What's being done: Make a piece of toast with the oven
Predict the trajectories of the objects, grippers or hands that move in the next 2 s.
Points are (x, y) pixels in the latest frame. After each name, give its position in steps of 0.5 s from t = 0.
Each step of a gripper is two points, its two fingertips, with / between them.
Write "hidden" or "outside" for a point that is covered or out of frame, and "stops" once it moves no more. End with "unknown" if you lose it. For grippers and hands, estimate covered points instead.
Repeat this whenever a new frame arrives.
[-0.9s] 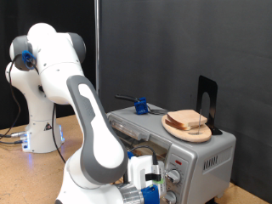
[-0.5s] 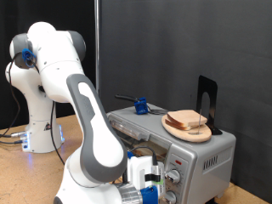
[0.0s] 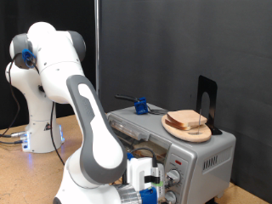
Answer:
gripper: outside/(166, 185) (165, 200)/(165, 195) (165, 201)/(165, 196) (165, 202)/(165, 197) (166, 202)/(165, 199)

